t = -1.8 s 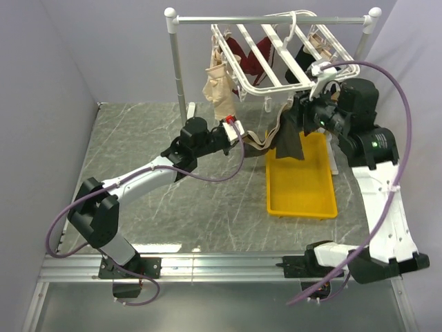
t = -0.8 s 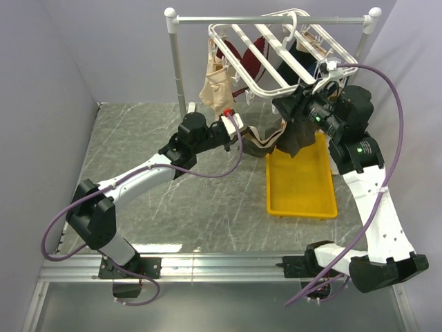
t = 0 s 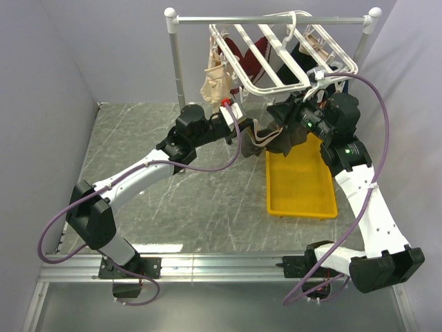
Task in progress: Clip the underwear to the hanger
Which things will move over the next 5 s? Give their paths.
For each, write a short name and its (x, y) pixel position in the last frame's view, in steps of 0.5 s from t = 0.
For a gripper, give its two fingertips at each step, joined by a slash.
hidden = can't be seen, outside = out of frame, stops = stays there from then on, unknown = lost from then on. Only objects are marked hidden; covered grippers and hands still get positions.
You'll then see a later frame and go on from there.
robot's left gripper: (252, 121)/(252, 121) (251, 118)/(254, 124) (247, 103)/(257, 116) (251, 88)/(263, 101) (255, 90)/(262, 99) (256, 89)/(263, 98) (251, 86)/(262, 97) (251, 84)/(261, 94) (255, 81)/(265, 89) (258, 88)/(264, 94) (258, 88)/(260, 90)
robot's right gripper: (268, 106)/(276, 104) (271, 104)/(271, 104) (266, 115)/(274, 110) (264, 115)/(272, 108) (252, 112)/(262, 102) (255, 104)/(260, 100) (255, 102)/(258, 99) (254, 102)/(256, 100) (254, 102)/(257, 100) (254, 103)/(257, 100) (250, 109)/(263, 96)

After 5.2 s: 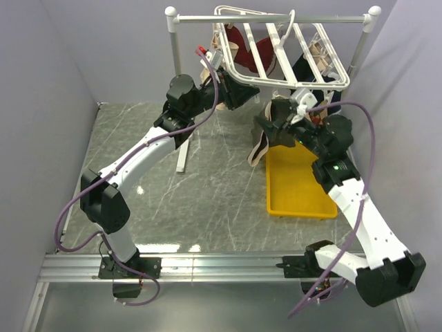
dark grey underwear with beige waistband: (273, 130) (273, 130) (273, 129) (272, 128) (273, 128) (271, 128) (270, 128) (273, 130) (274, 132) (279, 139) (270, 138)
robot's right gripper: (256, 116)/(271, 100) (268, 147)/(271, 125) (274, 162)/(267, 143) (268, 160)/(258, 142) (264, 150)/(256, 138) (262, 141)/(258, 134) (263, 147)/(250, 127) (252, 144)/(241, 132) (251, 133)/(251, 133) (264, 128)/(264, 128) (262, 113)/(262, 113)

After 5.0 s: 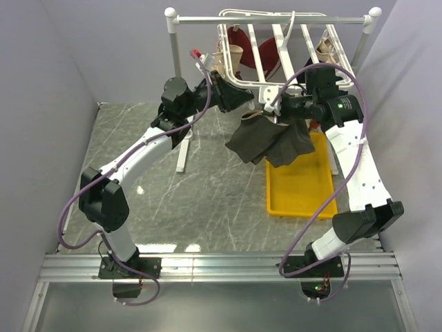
dark grey underwear with beige waistband: (269, 138) (265, 136) (260, 136) (259, 137) (259, 136) (259, 135) (260, 134) (261, 136) (259, 136) (258, 136) (260, 132)
robot's left gripper: (251, 93)/(253, 95) (252, 95)/(253, 97) (252, 94)/(253, 97) (252, 96)/(254, 98) (253, 97)/(255, 99) (254, 97)/(255, 100) (253, 96)/(255, 99) (253, 100)/(254, 103) (253, 101)/(254, 104) (252, 99)/(254, 105) (250, 96)/(256, 110)
robot's right gripper: (262, 113)/(262, 113) (259, 114)/(259, 114) (257, 114)/(257, 114) (255, 114)/(255, 114) (255, 113)/(255, 113) (255, 114)/(255, 114) (253, 110)/(253, 110) (254, 110)/(254, 110) (254, 110)/(254, 110) (254, 109)/(254, 109) (252, 107)/(252, 107)

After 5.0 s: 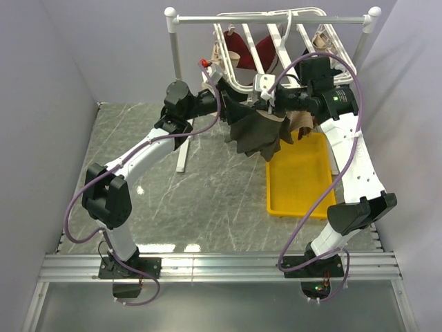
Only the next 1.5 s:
robot's left gripper: (250, 97)/(255, 110) (237, 102)/(246, 120) (211, 120)/(224, 133) (181, 132)/(200, 142)
robot's right gripper: (252, 107)/(252, 107) (253, 103)/(253, 102) (254, 125)/(258, 101) (274, 144)/(288, 118)

